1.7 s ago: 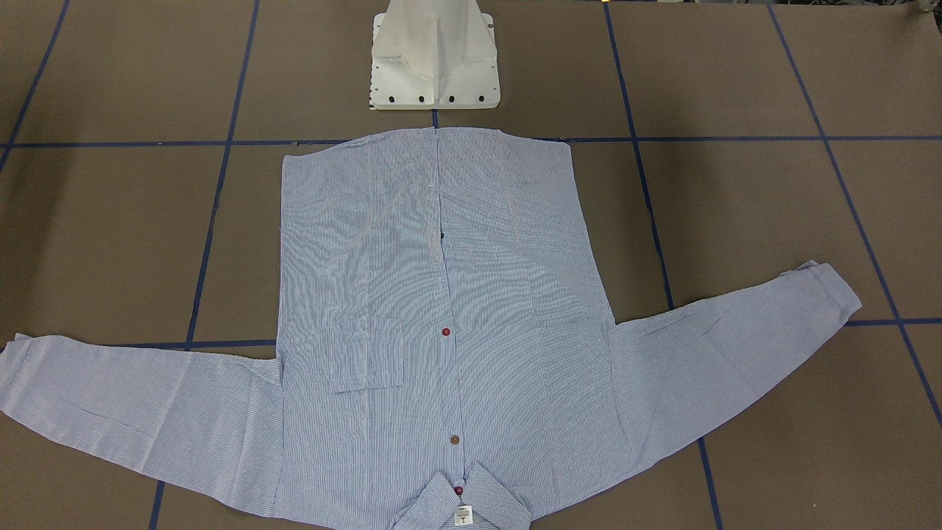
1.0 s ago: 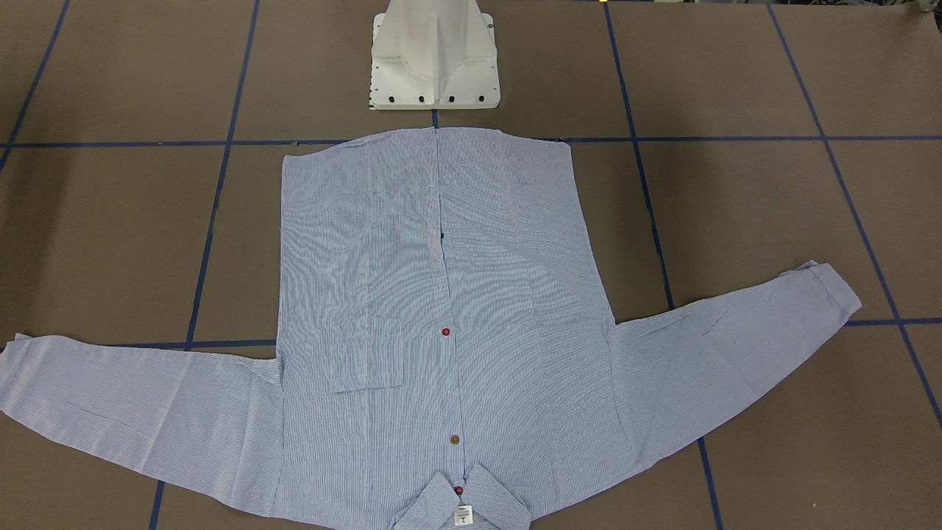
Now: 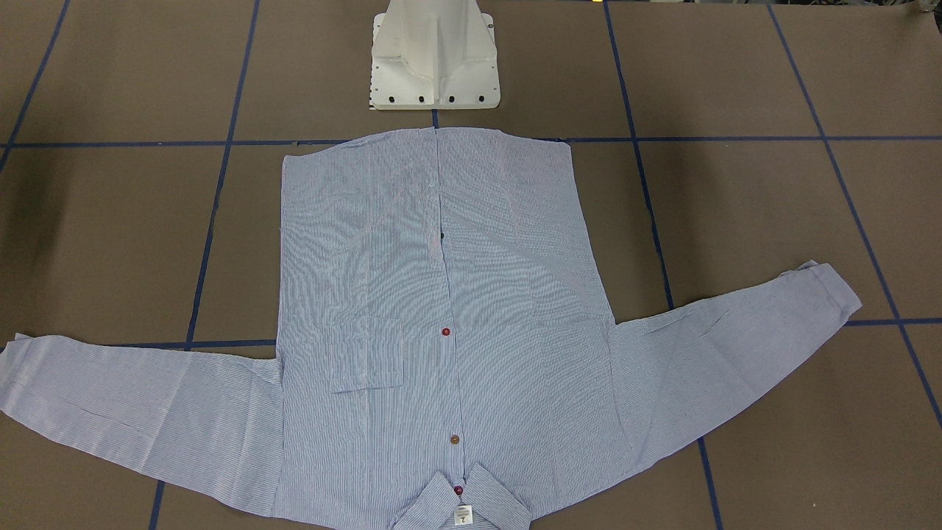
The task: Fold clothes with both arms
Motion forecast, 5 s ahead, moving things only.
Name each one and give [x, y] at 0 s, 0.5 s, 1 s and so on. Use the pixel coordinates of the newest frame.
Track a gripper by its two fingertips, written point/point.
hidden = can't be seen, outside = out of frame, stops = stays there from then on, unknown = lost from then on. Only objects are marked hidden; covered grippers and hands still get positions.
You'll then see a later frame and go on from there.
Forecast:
blue striped shirt: [434, 342] [434, 342] [434, 342] [434, 342] [434, 342] [434, 342] [434, 342] [434, 342] [442, 341] [451, 339] [461, 337]
robot's right gripper: outside [2, 316]/outside [16, 336]/outside [26, 342]/outside [28, 342]/outside [26, 341]/outside [24, 343]/[2, 344] [14, 345]/[14, 345] [10, 343]/[10, 343] [64, 343]/[64, 343] [263, 338]/[263, 338]

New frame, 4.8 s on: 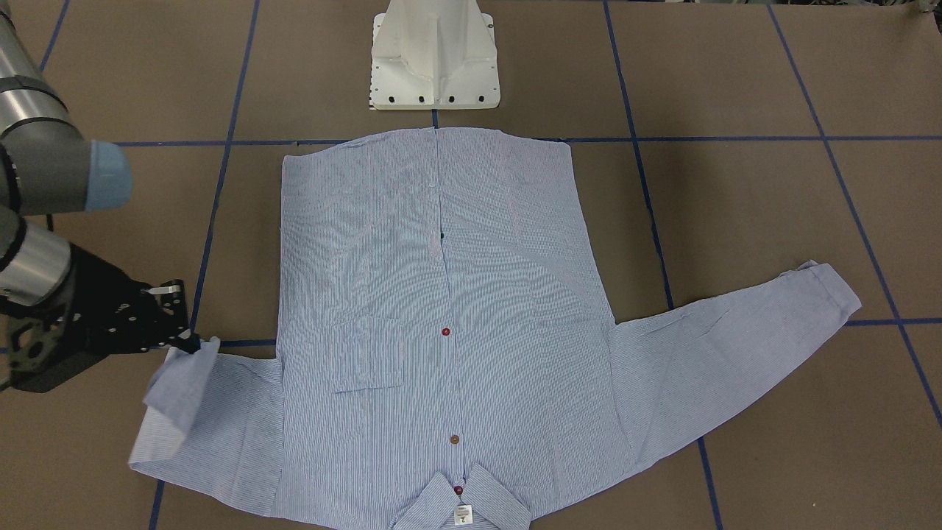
blue striped shirt: [456, 339] [470, 335] [483, 331] stops
robot's left gripper: outside outside outside outside outside outside outside outside/[910, 242] [907, 253]/[867, 263] [892, 267]/[863, 279] [853, 272]/[830, 285]
robot's right gripper: [193, 346]/[193, 346] [350, 317]/[350, 317] [467, 323]/[467, 323] [501, 333]/[501, 333] [542, 314]/[542, 314] [596, 281]/[569, 297] [601, 274]/[548, 301] [507, 306]/[445, 328] [361, 298]/[293, 317] [239, 277]/[166, 301] [224, 275]/[151, 299]

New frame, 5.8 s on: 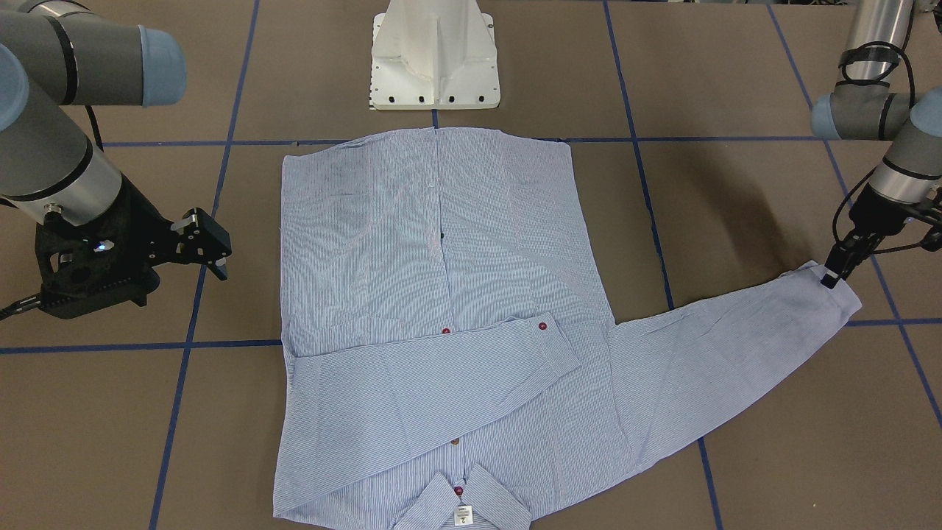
blue striped shirt: [489, 330] [489, 330] [489, 330] [489, 330] [489, 330] [488, 330] [485, 330] [483, 330] [475, 329] [455, 328] [447, 327]
robot's left gripper: [837, 281]/[825, 287] [836, 281]/[824, 287] [838, 280]/[827, 286] [840, 280]/[831, 285] [840, 280]/[834, 284] [837, 282]/[836, 283] [827, 282]/[827, 282] [797, 274]/[797, 274] [708, 281]/[707, 281] [581, 279]/[581, 279] [520, 260]/[520, 260]
robot's right gripper: [222, 275]/[149, 299] [223, 275]/[149, 299] [224, 274]/[150, 298] [224, 274]/[151, 298] [225, 273]/[152, 297] [224, 274]/[151, 297] [221, 272]/[148, 296] [210, 267]/[138, 289] [182, 265]/[112, 282] [162, 266]/[92, 281] [155, 266]/[84, 281]

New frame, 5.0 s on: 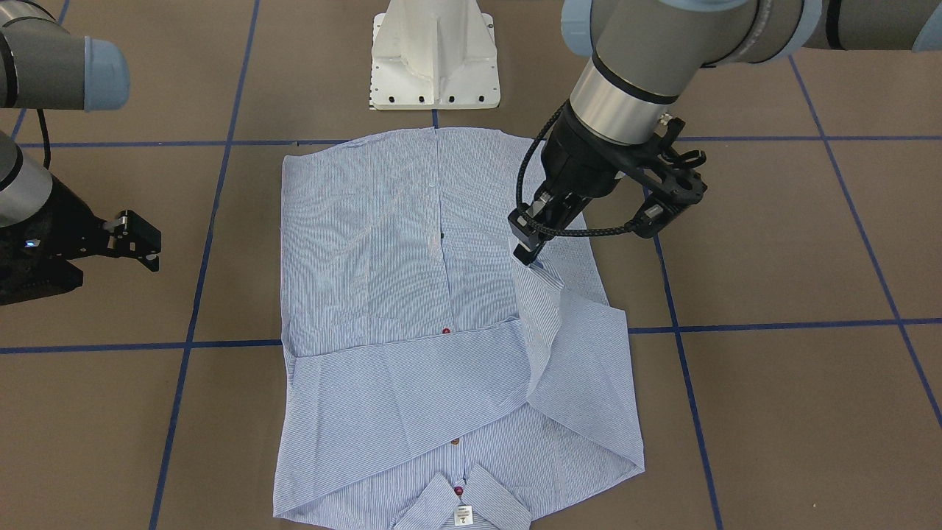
robot's left gripper: [523, 261]/[523, 261] [496, 279]/[495, 280] [450, 297]/[450, 297] [420, 316]/[420, 316] [373, 314]/[372, 315] [348, 285]/[322, 289] [395, 273]/[344, 279] [474, 220]/[423, 223] [514, 186]/[461, 189] stops
robot's right gripper: [155, 266]/[84, 281] [154, 267]/[83, 281] [153, 267]/[82, 281] [151, 268]/[81, 281] [150, 269]/[80, 282] [148, 270]/[77, 283] [149, 260]/[81, 270] [213, 228]/[159, 236] [271, 179]/[223, 182] [297, 160]/[251, 163] [303, 153]/[264, 156]

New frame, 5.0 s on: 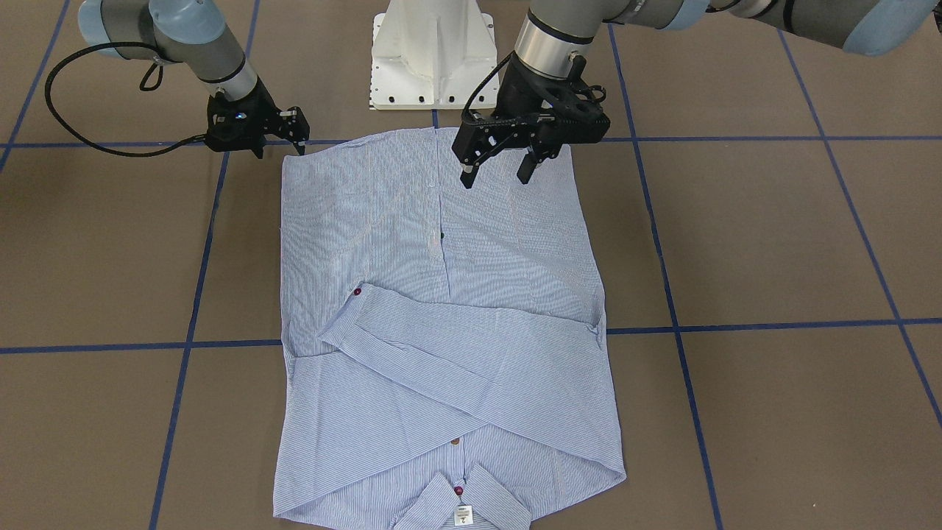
robot's left gripper: [519, 183]/[467, 187] [519, 185]/[468, 188] [520, 186]/[470, 190] [520, 187]/[471, 190] [520, 187]/[471, 190] [521, 189]/[473, 192] [533, 192]/[487, 198] stops
robot's right gripper: [303, 153]/[263, 156] [301, 154]/[272, 156] [300, 154]/[279, 155] [301, 153]/[281, 154] [297, 153]/[280, 154] [291, 153]/[291, 153] [298, 151]/[298, 151] [296, 153]/[290, 154] [313, 159]/[279, 160] stops

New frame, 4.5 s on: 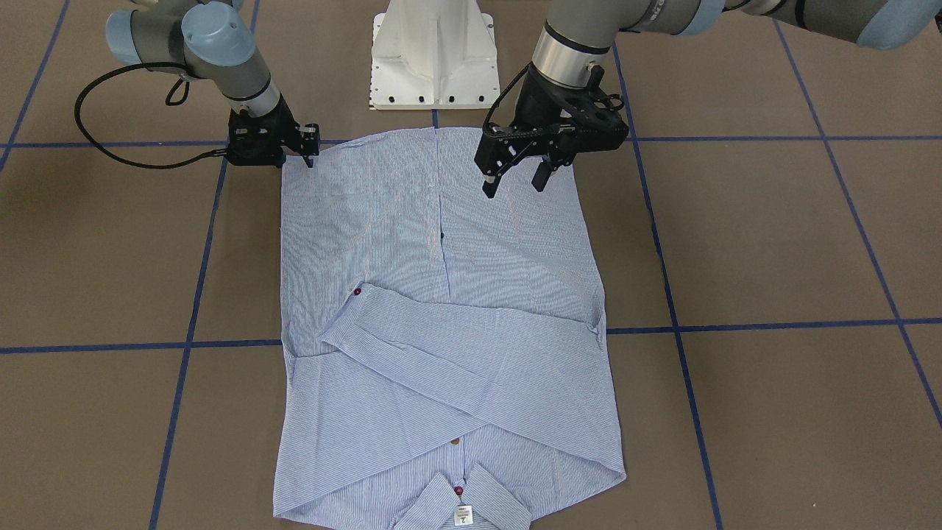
robot's left gripper: [535, 191]/[489, 196] [534, 191]/[489, 196] [535, 191]/[490, 196] [544, 186]/[501, 193] [547, 152]/[509, 163] [571, 144]/[536, 158] [580, 147]/[547, 160] [577, 149]/[549, 161] [574, 153]/[554, 161] [571, 155]/[558, 161] [567, 157]/[562, 159]
robot's right gripper: [311, 165]/[282, 166] [305, 165]/[285, 165] [296, 165]/[295, 165] [301, 159]/[300, 159] stops

